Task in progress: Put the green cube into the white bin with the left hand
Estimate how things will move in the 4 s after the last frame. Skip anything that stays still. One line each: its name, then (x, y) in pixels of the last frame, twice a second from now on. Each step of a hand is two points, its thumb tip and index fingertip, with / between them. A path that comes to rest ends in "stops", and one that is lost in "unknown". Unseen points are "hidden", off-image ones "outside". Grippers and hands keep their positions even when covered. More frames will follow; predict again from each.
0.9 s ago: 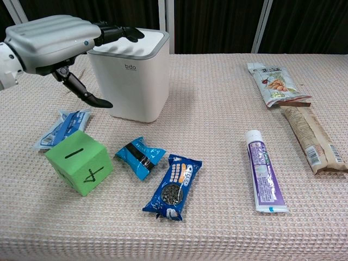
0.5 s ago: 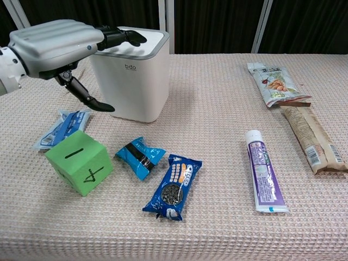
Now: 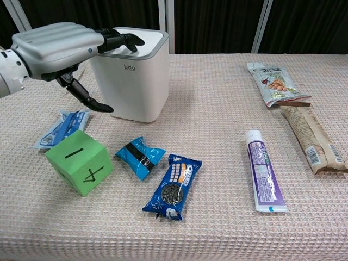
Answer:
green cube: (79, 162) (79, 162) (79, 162) (79, 162) (79, 159) (82, 121) (106, 27) (130, 17) hidden
white bin lid: (128, 43) (130, 37) (138, 17) stops
left robot hand: (113, 110)/(144, 43) (102, 105)/(132, 34) (64, 115)/(97, 34) (70, 191)/(121, 119) (75, 187)/(123, 138) (88, 144)/(112, 116) (120, 41)/(136, 19) (143, 34)/(154, 1) (118, 50)/(138, 0)

